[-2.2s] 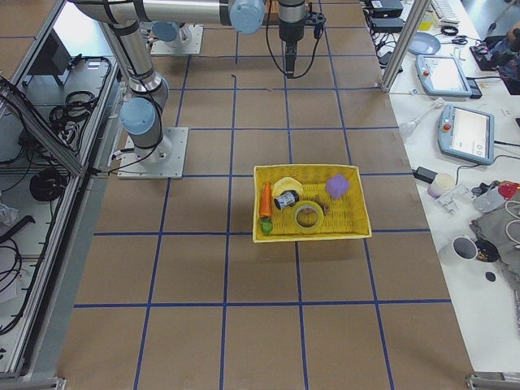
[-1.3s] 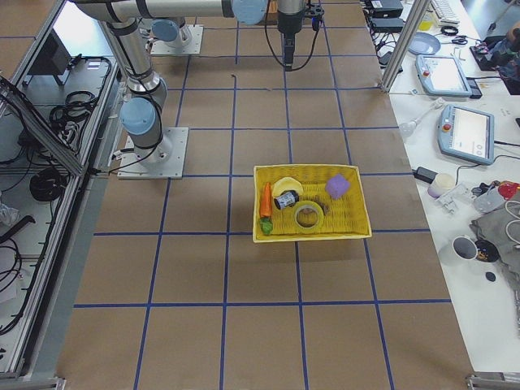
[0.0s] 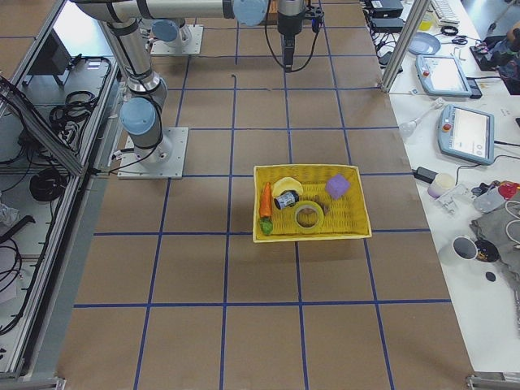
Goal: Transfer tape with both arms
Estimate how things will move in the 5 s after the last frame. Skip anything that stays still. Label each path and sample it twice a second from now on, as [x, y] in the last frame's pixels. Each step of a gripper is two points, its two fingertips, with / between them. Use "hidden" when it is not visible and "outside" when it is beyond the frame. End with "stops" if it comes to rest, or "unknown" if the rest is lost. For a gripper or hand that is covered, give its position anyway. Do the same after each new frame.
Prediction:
yellow tape roll: [308, 216] [308, 216] [308, 216] [308, 216] [308, 216] [308, 216] [309, 214] [311, 209] [315, 186] [319, 141] [315, 107]
robot's right gripper: [289, 56]/[288, 72] [289, 56]/[288, 72] [294, 65]/[292, 81] [313, 112]/[309, 130] [327, 154]/[324, 174] [311, 186]/[307, 207] [307, 200]/[304, 214] [309, 205]/[308, 210] [316, 166]/[316, 171] [319, 119]/[319, 123] [321, 97]/[320, 100]

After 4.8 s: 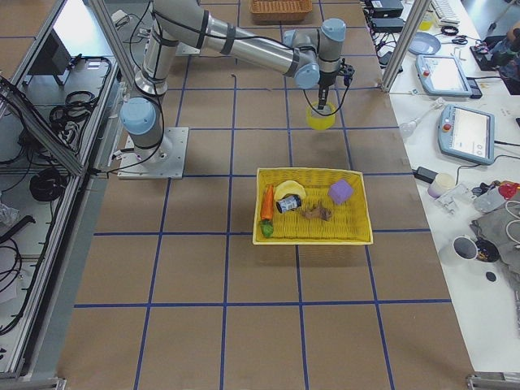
yellow tape roll: [321, 116] [307, 97] [297, 84] [295, 86] [293, 87] [292, 88] [292, 88] [292, 88] [292, 88] [294, 88] [299, 73]
robot's left gripper: outside outside outside outside outside outside/[298, 3] [301, 36]/[302, 45] [299, 60]/[301, 72] [295, 70]/[296, 82] [294, 78]/[294, 82] [296, 74]/[297, 77]
robot's right gripper: [321, 105]/[321, 109] [312, 86]/[311, 89] [298, 73]/[297, 76] [295, 76]/[294, 80] [308, 56]/[306, 70] [305, 59]/[306, 76] [288, 59]/[288, 77] stops

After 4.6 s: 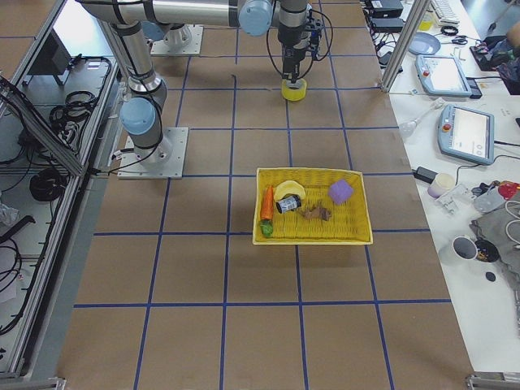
yellow tape roll: [294, 89] [301, 67] [305, 53] hidden hidden hidden hidden hidden hidden hidden hidden
robot's left gripper: [294, 79]/[294, 82] [298, 69]/[299, 71] [305, 31]/[306, 33] outside outside outside outside outside outside outside outside

